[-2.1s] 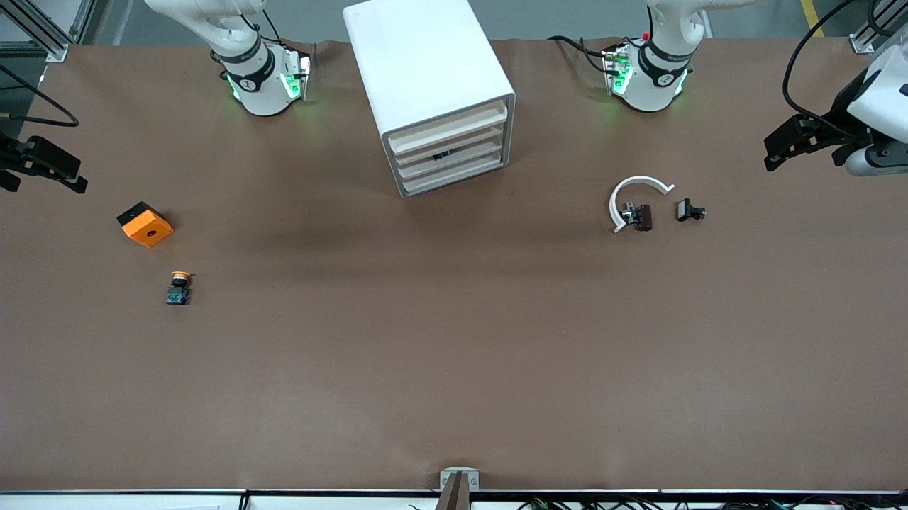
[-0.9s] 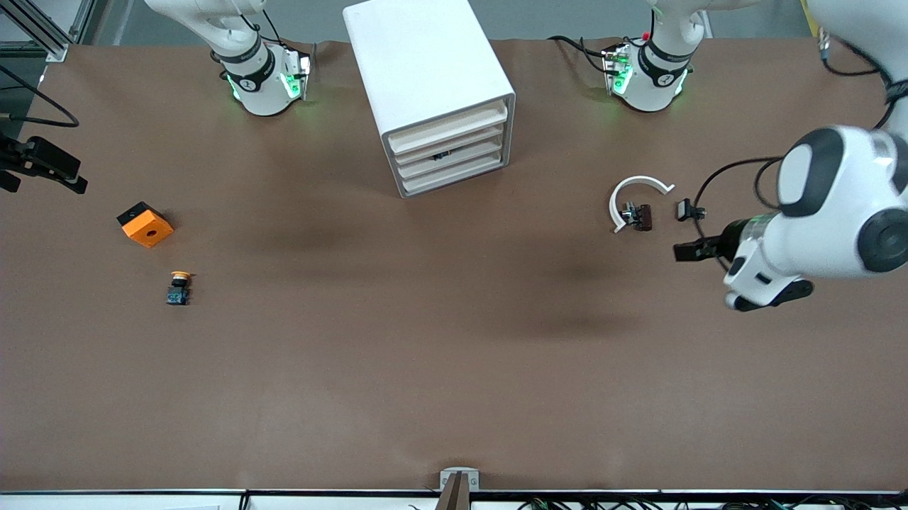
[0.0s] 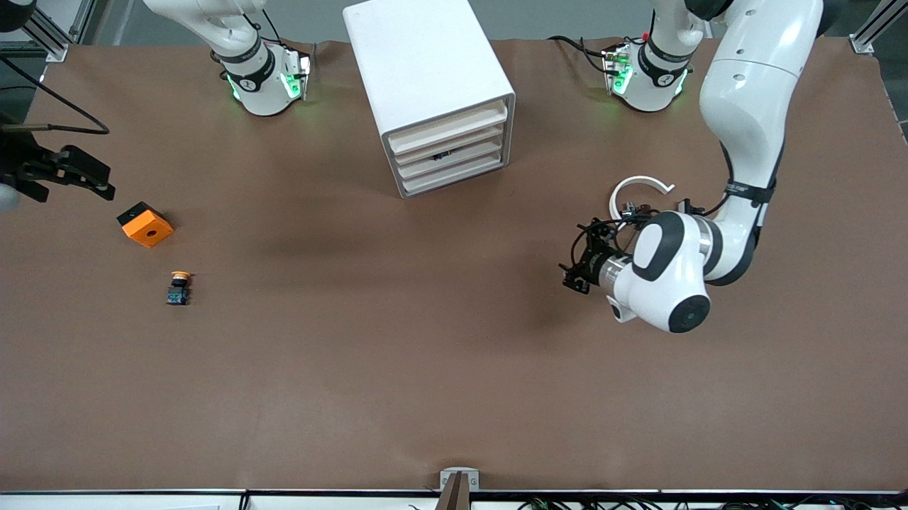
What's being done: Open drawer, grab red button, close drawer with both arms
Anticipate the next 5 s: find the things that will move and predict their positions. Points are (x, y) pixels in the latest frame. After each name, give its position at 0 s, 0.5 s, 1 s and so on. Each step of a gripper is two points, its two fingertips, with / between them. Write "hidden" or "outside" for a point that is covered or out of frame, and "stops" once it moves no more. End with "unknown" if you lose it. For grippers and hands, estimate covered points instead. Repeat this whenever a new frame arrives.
white drawer: (447, 144) (447, 144) (447, 144) (447, 144) (447, 144) (447, 146) (448, 148) (458, 162) (464, 177) stops
robot's left gripper: (560, 263)/(576, 227) (509, 229)/(514, 195) (477, 190)/(475, 169) (466, 165)/(463, 149) (464, 155)/(462, 141) (458, 143)/(455, 131) (456, 139)/(455, 136) (480, 182)/(479, 179) (492, 208)/(492, 201) (520, 250)/(522, 218) (589, 289)/(597, 249)
robot's right gripper: (50, 197)/(111, 195) (67, 207)/(128, 204) (89, 224)/(150, 218) (94, 227)/(154, 221) (137, 236)/(194, 232) (158, 240)/(214, 240) (241, 219)/(290, 232) (316, 197)/(356, 223) (397, 176)/(427, 210) (433, 180)/(456, 214) (446, 182)/(468, 215)

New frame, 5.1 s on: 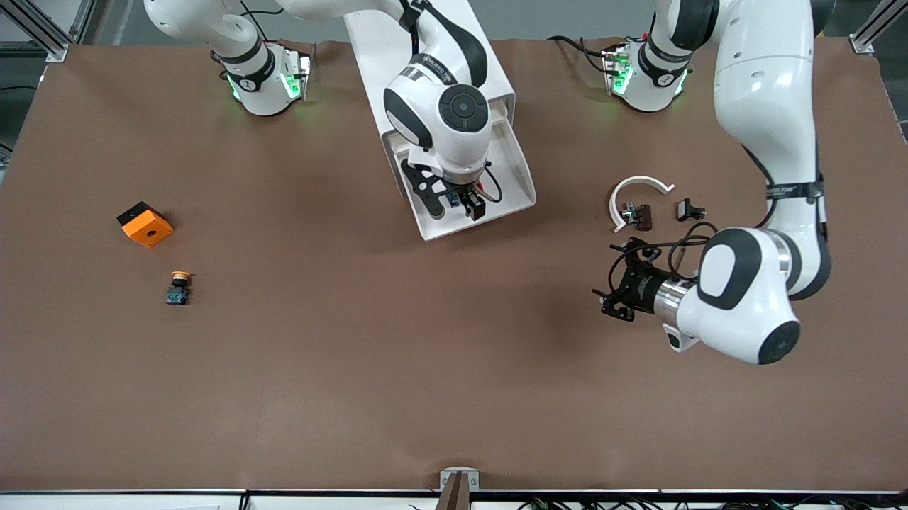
white drawer: (465, 180) (465, 180) (465, 180) (465, 180) (465, 180) (465, 180) (458, 166) (451, 152) (447, 144) stops
red push button: (464, 191) (464, 191) (463, 191) (355, 206) (280, 246) (211, 288) (210, 288) (209, 289) (214, 288) stops
robot's left gripper: (596, 289)/(611, 249) (647, 294)/(678, 261) (657, 292)/(698, 268) (605, 290)/(648, 273) (534, 272)/(574, 258) (495, 237)/(533, 224) (468, 210)/(505, 199) (437, 173)/(474, 162) (431, 162)/(466, 148) (505, 250)/(539, 228) (629, 279)/(669, 256)
robot's right gripper: (447, 180)/(469, 212) (447, 180)/(465, 208) (450, 191)/(460, 205) (347, 205)/(362, 219) (210, 273)/(231, 276) (201, 299)/(221, 298) (197, 306)/(215, 304) (194, 301)/(211, 299) (204, 294)/(221, 293) stops

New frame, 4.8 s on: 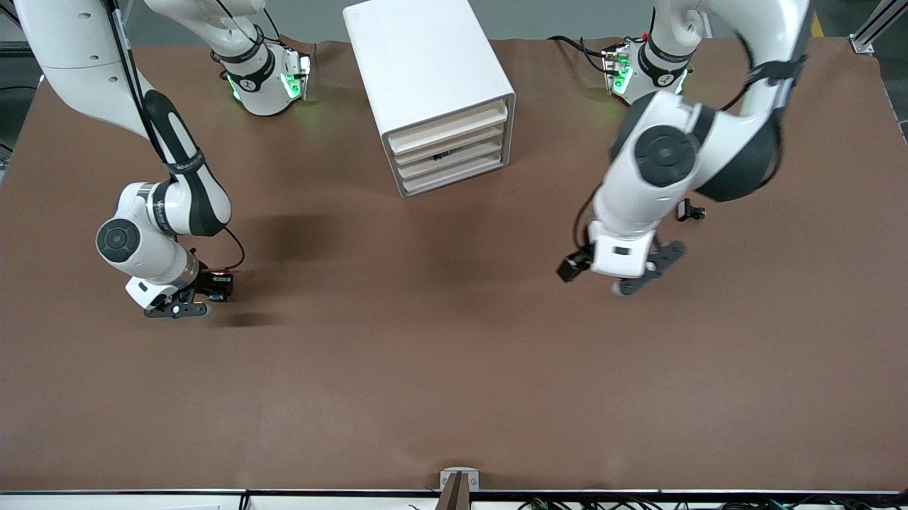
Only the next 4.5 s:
robot's left gripper: (568, 276)/(604, 250) (694, 268)/(741, 249) (759, 217)/(816, 208) (766, 152)/(826, 144) (761, 138)/(821, 132) (762, 137)/(821, 131) (763, 134)/(822, 127) (774, 136)/(833, 127) (776, 136)/(835, 127) (782, 143)/(842, 134)
robot's right gripper: (209, 292)/(225, 291) (194, 297)/(228, 296) (165, 286)/(209, 283) (113, 260)/(168, 256) (86, 243)/(144, 239) (57, 230)/(117, 225) (26, 213)/(88, 209) (25, 196)/(88, 193) (30, 198)/(91, 195) (34, 200)/(96, 196)

